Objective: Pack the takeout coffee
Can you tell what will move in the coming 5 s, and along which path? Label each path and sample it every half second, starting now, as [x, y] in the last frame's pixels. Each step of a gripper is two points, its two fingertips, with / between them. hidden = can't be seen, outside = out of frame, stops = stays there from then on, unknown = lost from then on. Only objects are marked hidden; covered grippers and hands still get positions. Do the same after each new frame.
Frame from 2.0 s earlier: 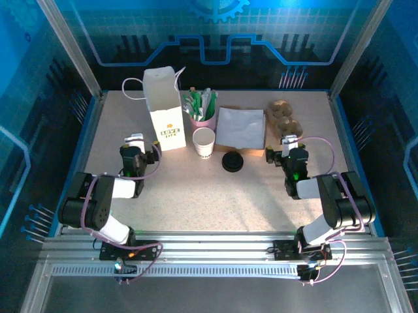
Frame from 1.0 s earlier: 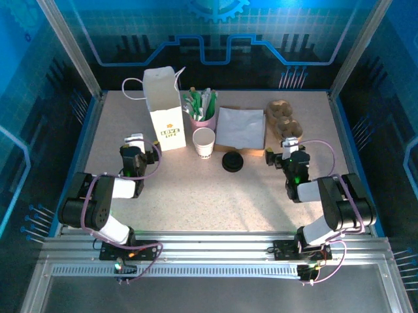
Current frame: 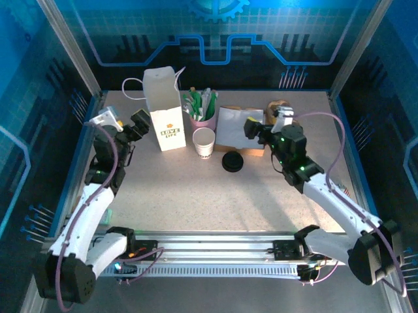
white paper cup: [204, 142] [204, 142] [204, 142] [204, 142] [204, 142] [203, 143] [203, 144] [200, 145] [198, 146] [196, 149] [194, 151]
white paper cup: [204, 144] [204, 144] [204, 144] [204, 144] [204, 144] [203, 145] [203, 146] [201, 147] [199, 149] [197, 151] [195, 153]
robot's left gripper: [121, 122]/[141, 111] [130, 139]/[149, 129] [135, 141]/[157, 133] [139, 141]/[161, 135] [140, 141]/[162, 136] [141, 141]/[164, 136] [146, 142]/[169, 139] [151, 142]/[172, 139] [155, 147]/[175, 142] [160, 154]/[175, 148] [164, 169]/[177, 161]
robot's right gripper: [250, 118]/[273, 119] [218, 126]/[240, 121] [206, 129]/[225, 121] [206, 133]/[219, 127] [209, 133]/[216, 130] [209, 135]/[214, 133] [211, 135]/[212, 134] [210, 136]/[210, 135] [204, 135]/[204, 134] [202, 140]/[202, 140] [202, 141]/[202, 140]

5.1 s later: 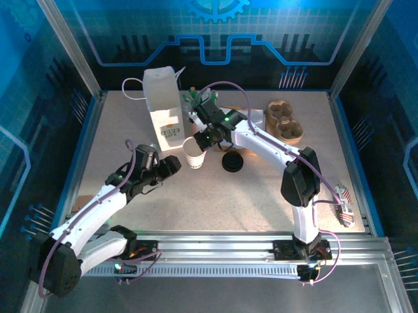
white paper cup: [194, 151] [194, 155] [193, 158] [193, 158] [193, 160] [192, 161] [191, 162] stops
white paper cup: [195, 154] [194, 157] [193, 160] [193, 161] [193, 163] [192, 164] [191, 164] stops
robot's left gripper: [166, 172]/[178, 164] [173, 171]/[184, 162] [174, 173]/[184, 164] [174, 173]/[182, 164] [175, 171]/[183, 163] [176, 173]/[183, 164] stops
robot's right gripper: [202, 141]/[202, 141] [203, 146]/[203, 146] [201, 147]/[201, 146] [201, 148]/[202, 148] [201, 150]/[202, 150] [200, 150]/[201, 150] [200, 150]/[200, 150] [199, 151]/[199, 151] [199, 152]/[199, 152] stops

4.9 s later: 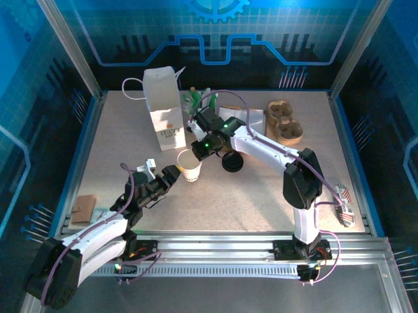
white paper cup: [190, 167] [191, 167] [191, 166] [191, 166] [192, 166] [193, 166] [194, 166] [195, 166] [196, 167] stops
robot's left gripper: [175, 176]/[181, 168] [176, 178]/[182, 171] [176, 176]/[182, 169] [174, 174]/[182, 166] [174, 168]/[181, 161] [179, 161]/[183, 158] [182, 161]/[187, 158] [176, 161]/[184, 159] [183, 164]/[185, 164] stops
robot's right gripper: [197, 154]/[197, 153] [197, 155]/[198, 155] [198, 154]/[199, 154] [199, 153]/[200, 153] [200, 152]/[200, 152] [199, 154]/[200, 153] [200, 154]/[200, 154] [200, 153]/[201, 153] [201, 154]/[201, 154] [196, 153]/[202, 149] [214, 149]/[222, 149]

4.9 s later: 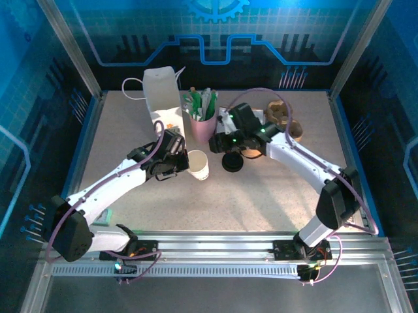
white paper cup: [197, 164] [197, 163] [195, 164] [196, 159] [196, 158] [197, 158] [197, 158] [198, 153] [198, 157] stops
white paper cup: [199, 166] [198, 166] [196, 166] [196, 162] [198, 161] [198, 161] [197, 161] [199, 156] [199, 160] stops
robot's right gripper: [211, 146]/[220, 144] [210, 157]/[216, 159] [207, 159]/[213, 162] [207, 161]/[212, 163] [207, 159]/[212, 162] [206, 159]/[210, 162] [205, 162]/[210, 164] [208, 166]/[213, 168] [207, 159]/[212, 161] stops

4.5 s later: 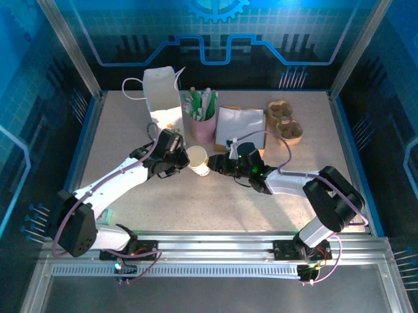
white paper cup: [198, 160] [197, 159] [197, 158] [198, 152] [201, 139] [197, 141] [200, 174] [207, 191] [209, 192] stops
robot's left gripper: [186, 162]/[186, 162] [185, 160]/[185, 160] [186, 160]/[186, 160] [185, 163]/[185, 163] [187, 146]/[188, 146] [183, 143]/[183, 143] [187, 181]/[187, 181] [195, 191]/[195, 191] [195, 192]/[196, 192] [189, 188]/[204, 188] [177, 178]/[197, 178]
robot's right gripper: [207, 161]/[212, 163] [206, 161]/[210, 163] [209, 163]/[213, 164] [208, 157]/[214, 158] [209, 159]/[214, 160] [222, 150]/[233, 151] [229, 163]/[244, 161] [226, 161]/[243, 158] [226, 163]/[243, 159] stops

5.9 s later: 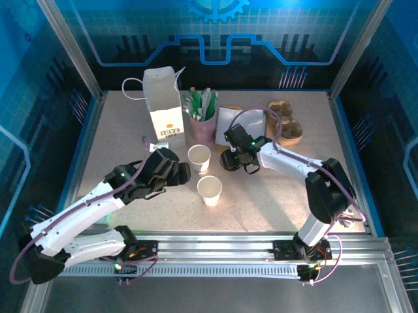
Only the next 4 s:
black plastic lid: [231, 160] [232, 159] [233, 158] [236, 159] [237, 159] [237, 159] [239, 159] [240, 158] [236, 168]
robot's left gripper: [162, 172]/[185, 170] [163, 174]/[186, 172] [183, 162]/[206, 160] [211, 150]/[231, 143] [222, 149]/[238, 136] [226, 154]/[239, 139] [229, 154]/[242, 138] [229, 155]/[242, 138] [198, 130]/[213, 114]
robot's right gripper: [227, 162]/[240, 158] [228, 167]/[241, 163] [231, 159]/[243, 157] [235, 160]/[246, 160] [236, 161]/[247, 161] [237, 160]/[247, 160] [239, 160]/[249, 160] [239, 158]/[249, 158] [237, 162]/[247, 162]

